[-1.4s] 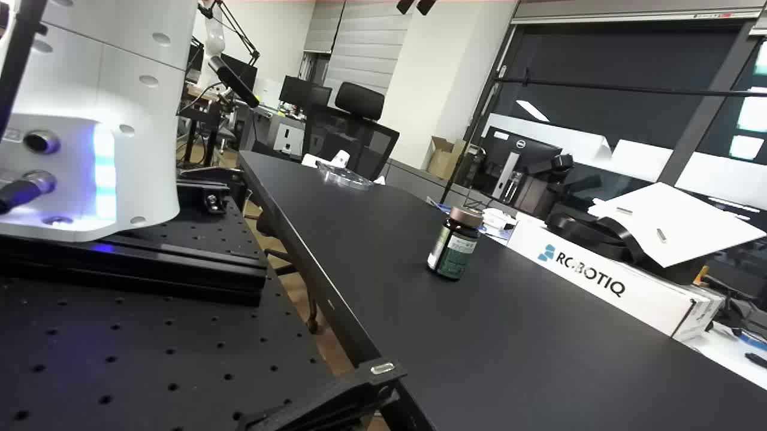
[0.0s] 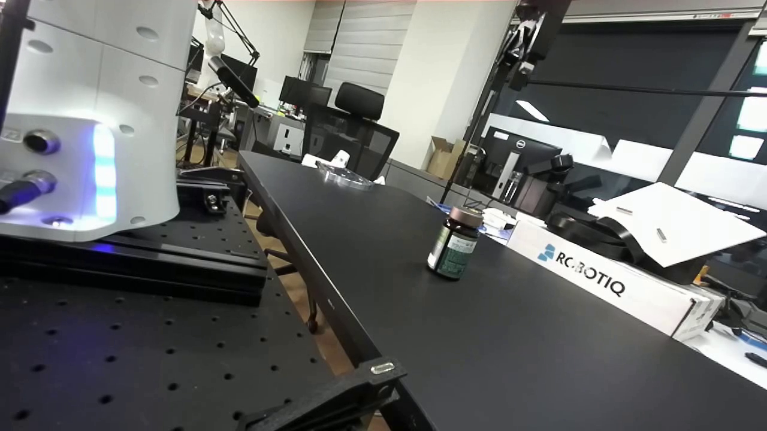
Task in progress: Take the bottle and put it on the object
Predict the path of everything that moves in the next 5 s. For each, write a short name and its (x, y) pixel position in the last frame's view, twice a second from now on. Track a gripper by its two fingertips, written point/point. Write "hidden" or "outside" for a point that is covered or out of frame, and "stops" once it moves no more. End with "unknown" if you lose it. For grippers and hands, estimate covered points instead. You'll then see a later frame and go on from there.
dark green bottle with brown cap: (454, 244) (454, 244) (454, 244) (454, 244) (454, 244) (454, 244) (454, 244) (455, 238) (455, 227) (445, 204) (430, 178)
black two-finger gripper: (515, 89)/(499, 80) (517, 135)/(505, 126) (519, 169)/(509, 160) (519, 170)/(509, 162) (513, 178)/(503, 169) (496, 197)/(485, 189) (479, 217)/(467, 209) (469, 219)/(463, 212) (463, 209)/(467, 203) (450, 187)/(456, 183) (435, 161)/(439, 159)

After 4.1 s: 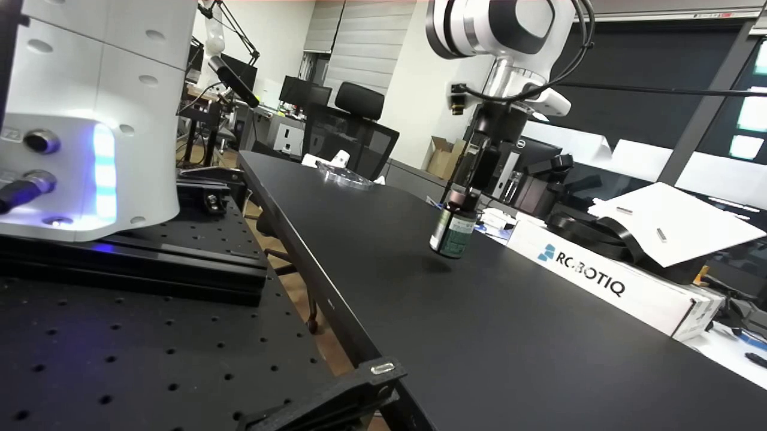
dark green bottle with brown cap: (455, 224) (441, 197) (426, 171) (417, 160) (413, 161) (420, 163) (411, 163) (385, 154) (372, 158) (361, 163) (361, 163)
black two-finger gripper: (461, 206)/(469, 201) (446, 180)/(452, 177) (430, 154)/(435, 152) (421, 144)/(425, 143) (417, 145)/(422, 144) (423, 147)/(430, 148) (412, 148)/(422, 150) (386, 140)/(396, 143) (374, 146)/(383, 148) (362, 150)/(372, 152) (364, 135)/(379, 139)

